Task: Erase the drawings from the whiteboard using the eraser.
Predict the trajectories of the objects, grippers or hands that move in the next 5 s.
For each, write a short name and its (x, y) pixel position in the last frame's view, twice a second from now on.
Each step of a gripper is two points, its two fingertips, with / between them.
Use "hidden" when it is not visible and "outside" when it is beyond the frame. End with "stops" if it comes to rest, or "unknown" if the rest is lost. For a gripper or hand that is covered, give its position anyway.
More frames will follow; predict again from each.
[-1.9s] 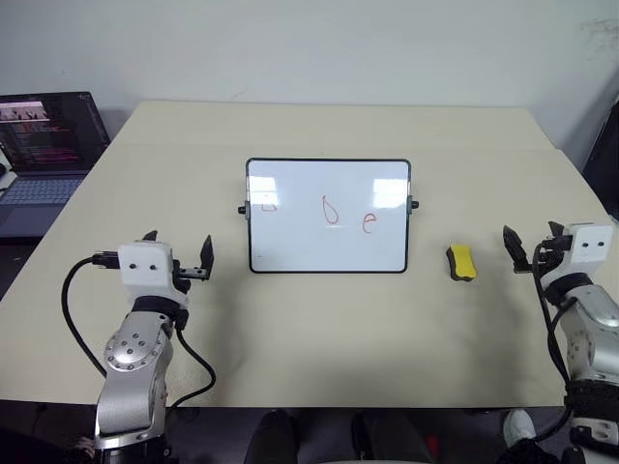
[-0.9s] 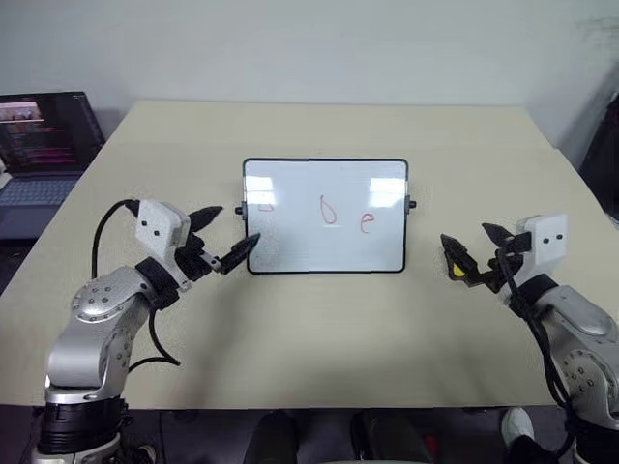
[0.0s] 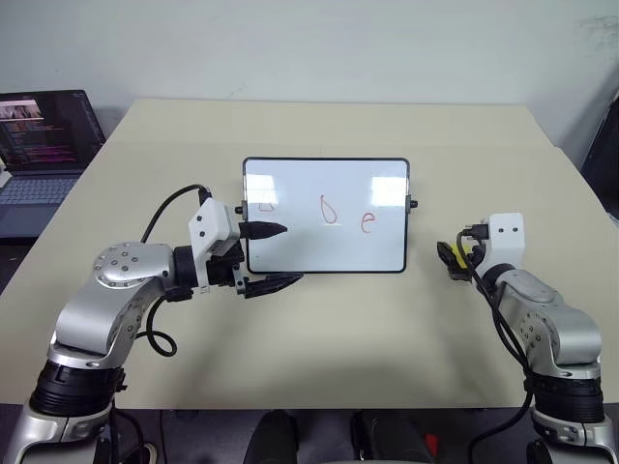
yellow and black eraser: (459, 262) (459, 262) (459, 262) (417, 247) (346, 221) (275, 196) hidden hidden hidden hidden hidden
left gripper: (287, 229)/(304, 275) (286, 233)/(303, 277) (285, 237)/(302, 281) (265, 236)/(287, 275) (240, 230)/(266, 266) (215, 225)/(245, 256) (218, 227)/(246, 259) (223, 229)/(251, 261) (228, 231)/(255, 264) (229, 231)/(255, 264) (235, 233)/(261, 266)
right gripper: (437, 242)/(480, 238) (443, 247)/(475, 243) (446, 250)/(471, 246) (405, 238)/(426, 232) (335, 217)/(353, 207) (265, 197)/(280, 183) (254, 199)/(267, 184) (261, 199)/(272, 182) (269, 198)/(277, 181) (255, 210)/(261, 191) (259, 200)/(267, 182)

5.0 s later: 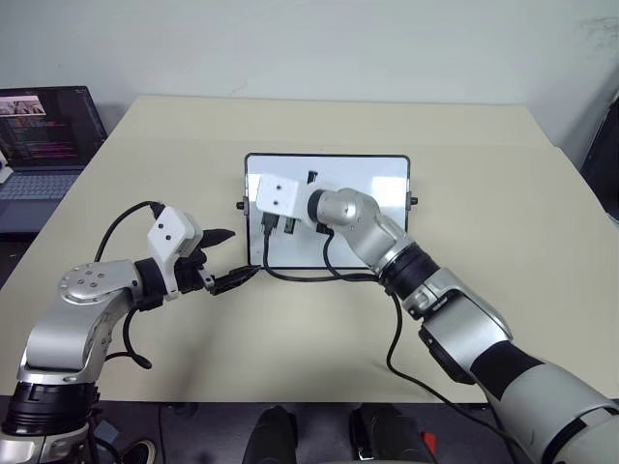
yellow and black eraser: hidden hidden hidden hidden hidden hidden (379, 245) (335, 206) (332, 213) (329, 220) (335, 198)
left gripper: (235, 233)/(261, 266) (239, 232)/(264, 265) (240, 231)/(265, 265) (238, 234)/(262, 267) (237, 233)/(262, 267) (247, 222)/(272, 256) (254, 213)/(280, 245) (256, 218)/(280, 249) (257, 221)/(282, 253) (258, 224)/(283, 257) (260, 224)/(284, 258)
right gripper: (259, 200)/(267, 182) (265, 205)/(272, 187) (271, 214)/(275, 195) (256, 218)/(262, 199) (256, 213)/(262, 194) (316, 232)/(332, 216) (359, 246)/(381, 233) (319, 208)/(339, 194) (320, 217)/(334, 201) (320, 226)/(329, 207) (326, 203)/(335, 183)

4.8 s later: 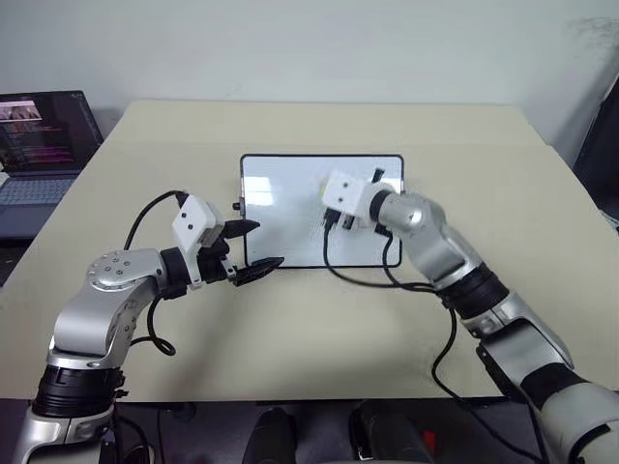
yellow and black eraser: (335, 196) (337, 200) (338, 200) (335, 201) (343, 211) (374, 232) (403, 259) (389, 227) (369, 231) (373, 233) (376, 210)
left gripper: (260, 224)/(284, 258) (261, 224)/(284, 258) (261, 224)/(285, 257) (261, 224)/(285, 257) (262, 224)/(285, 257) (269, 221)/(292, 255) (280, 221)/(300, 256) (280, 224)/(299, 259) (280, 225)/(300, 261) stops
right gripper: (325, 201)/(335, 182) (328, 206)/(336, 186) (329, 206)/(335, 186) (326, 208)/(333, 187) (335, 219)/(341, 199) (358, 236)/(373, 220) (383, 260)/(405, 247) (374, 228)/(393, 215) (356, 234)/(373, 218) (362, 238)/(376, 221) (365, 214)/(381, 197)

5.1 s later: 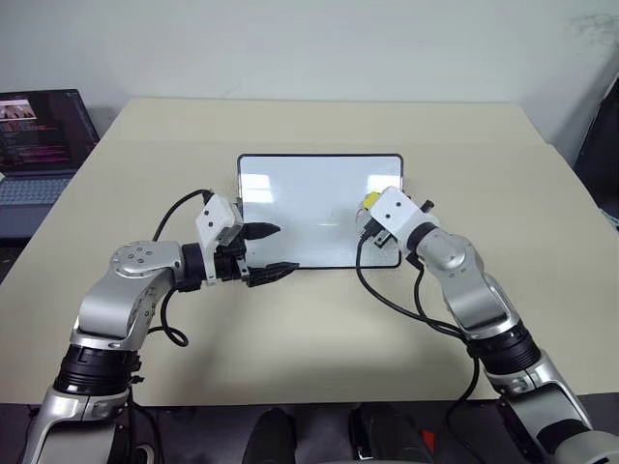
yellow and black eraser: (376, 207) (369, 218) (365, 219) (354, 208) (335, 221) (337, 222) (344, 227) (399, 236) (448, 251) (458, 260) (458, 261)
left gripper: (280, 229)/(300, 264) (281, 229)/(300, 264) (281, 229)/(301, 265) (279, 230)/(298, 265) (275, 229)/(295, 264) (274, 228)/(294, 264) (276, 227)/(296, 263) (315, 232)/(329, 274) (354, 237)/(363, 285) (367, 243)/(374, 291) (304, 215)/(330, 249)
right gripper: (365, 210)/(381, 193) (358, 222)/(373, 205) (355, 223)/(369, 206) (344, 211)/(358, 194) (326, 226)/(339, 208) (327, 226)/(340, 209) (333, 231)/(347, 214) (385, 235)/(405, 223) (433, 243)/(457, 236) (443, 244)/(474, 240) (433, 236)/(477, 231)

